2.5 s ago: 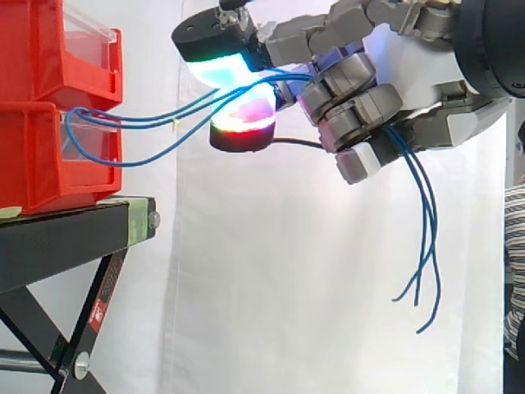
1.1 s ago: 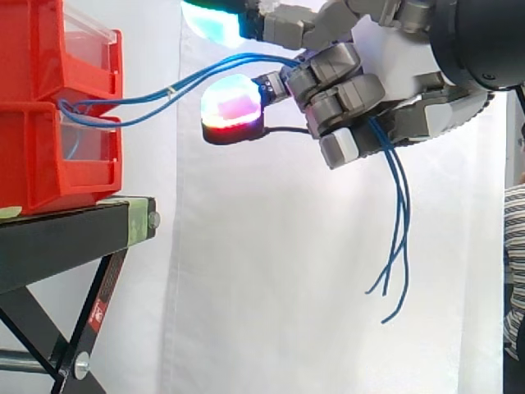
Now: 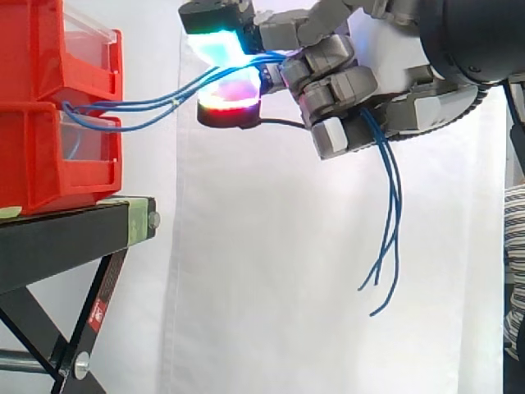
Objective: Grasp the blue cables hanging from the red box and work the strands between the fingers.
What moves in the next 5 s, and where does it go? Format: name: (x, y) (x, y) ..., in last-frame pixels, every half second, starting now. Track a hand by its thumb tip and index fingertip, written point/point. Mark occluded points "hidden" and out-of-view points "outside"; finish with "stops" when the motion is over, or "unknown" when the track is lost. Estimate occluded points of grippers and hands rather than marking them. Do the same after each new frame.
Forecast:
blue cable bundle: (256, 144) (257, 144) (259, 144) (251, 142) (236, 133) (230, 128) (231, 129) (230, 129) (233, 130) (239, 135) (245, 142)
robot hand: (215, 52)/(229, 84) (216, 51)/(235, 84) (216, 50)/(242, 84) (203, 50)/(225, 76) (193, 27)/(203, 64) (191, 17)/(196, 60) (188, 20)/(196, 58) (188, 25)/(196, 62) (188, 30)/(198, 66) (193, 41)/(204, 76) (200, 55)/(211, 88)

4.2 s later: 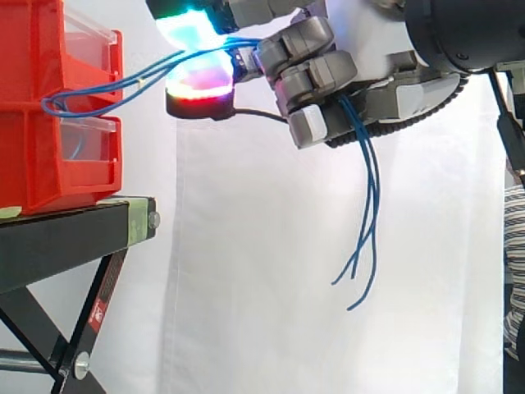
blue cable bundle: (235, 131) (241, 138) (240, 138) (233, 130) (231, 130) (229, 131) (229, 134) (232, 139) (221, 130) (204, 114) (206, 116)
robot hand: (189, 33)/(199, 69) (196, 47)/(207, 81) (197, 46)/(212, 83) (188, 23)/(207, 71) (182, 29)/(198, 69) (175, 35)/(190, 67) (178, 47)/(188, 69) (187, 65)/(190, 74) (174, 43)/(176, 50) (156, 0)/(166, 18) (157, 0)/(168, 21)

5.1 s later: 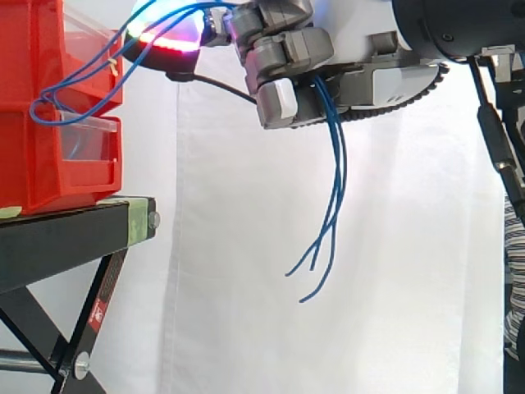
blue cable bundle: (206, 117) (203, 115) (206, 120) (200, 118) (195, 115) (190, 112) (185, 108) (185, 104) (189, 105) (198, 112) (200, 106)
robot hand: (157, 0)/(169, 21) (162, 0)/(176, 19) (166, 0)/(174, 30) (156, 0)/(163, 33) (146, 0)/(152, 36) (136, 0)/(142, 36) (125, 0)/(131, 35) (123, 0)/(130, 36) (131, 0)/(140, 34) (138, 0)/(153, 52) (150, 0)/(162, 38)

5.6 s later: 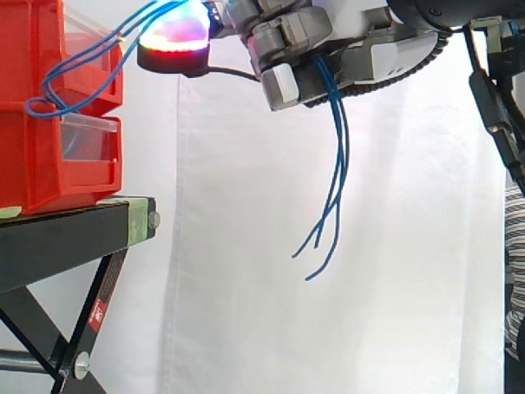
blue cable bundle: (203, 100) (198, 97) (193, 94) (185, 90) (183, 89) (183, 88) (182, 88) (185, 102) (187, 109) (189, 111) (182, 107)
robot hand: (164, 0)/(174, 22) (154, 0)/(163, 20) (144, 0)/(152, 18) (123, 0)/(131, 10) (119, 0)/(128, 11) (113, 0)/(122, 13) (106, 0)/(114, 14) (121, 0)/(123, 40) (130, 20)/(135, 51) (133, 24)/(138, 52) (116, 16)/(126, 48)

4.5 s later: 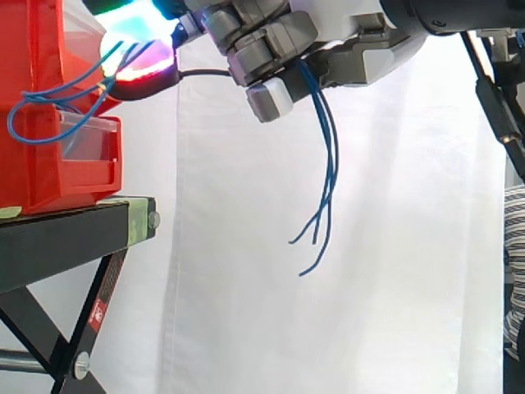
blue cable bundle: (189, 111) (182, 107) (174, 104) (170, 99) (168, 92) (165, 86) (162, 85) (167, 91) (175, 100) (175, 98) (177, 89)
robot hand: (133, 24)/(138, 52) (116, 16)/(126, 48) (99, 8)/(114, 45) (97, 8)/(98, 36) (105, 14)/(79, 25) (108, 3)/(81, 9) (89, 0)/(84, 0) (98, 0)/(97, 7) (111, 0)/(117, 18) (101, 0)/(111, 13) (105, 0)/(113, 6)

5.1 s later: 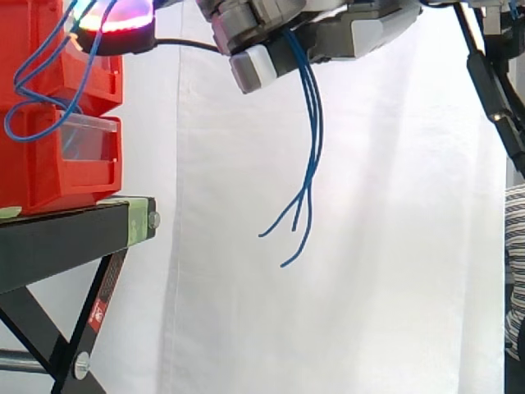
blue cable bundle: (178, 87) (181, 86) (184, 85) (180, 86) (173, 87) (171, 86) (171, 89) (173, 91) (176, 99) (174, 107) (170, 103)
robot hand: (107, 0)/(114, 4) (109, 0)/(117, 4) (112, 0)/(120, 5) (108, 0)/(116, 6) (96, 0)/(103, 5) (93, 0)/(99, 2) (94, 0)/(102, 6) (96, 0)/(104, 8) (95, 11)/(104, 28) (88, 13)/(99, 43) (89, 8)/(94, 37)

